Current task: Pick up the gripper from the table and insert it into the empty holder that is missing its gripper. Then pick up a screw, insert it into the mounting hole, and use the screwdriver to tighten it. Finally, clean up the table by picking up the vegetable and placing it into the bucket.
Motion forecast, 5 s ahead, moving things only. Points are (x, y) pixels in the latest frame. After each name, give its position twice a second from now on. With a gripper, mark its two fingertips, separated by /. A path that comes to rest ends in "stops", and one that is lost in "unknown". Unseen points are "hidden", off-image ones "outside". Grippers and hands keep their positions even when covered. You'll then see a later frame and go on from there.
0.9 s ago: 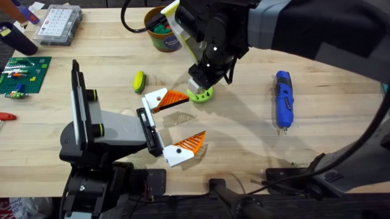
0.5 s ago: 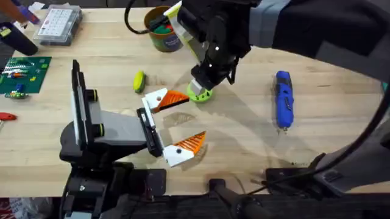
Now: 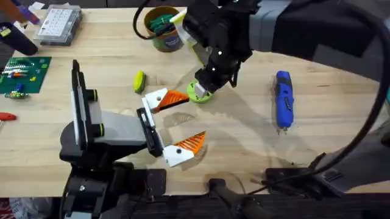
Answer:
right gripper: (202, 96)/(206, 90) (200, 97)/(205, 92) (200, 98)/(204, 92) (200, 98)/(204, 93) (200, 98)/(204, 94) (200, 98)/(204, 94) (200, 98)/(204, 94) (199, 98)/(202, 94) (201, 96)/(202, 94) (201, 96)/(202, 94) (208, 83)/(210, 81)

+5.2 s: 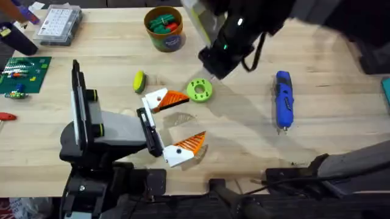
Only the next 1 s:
right gripper: (211, 78)/(213, 76) (206, 68)/(208, 66) (203, 60)/(205, 58)

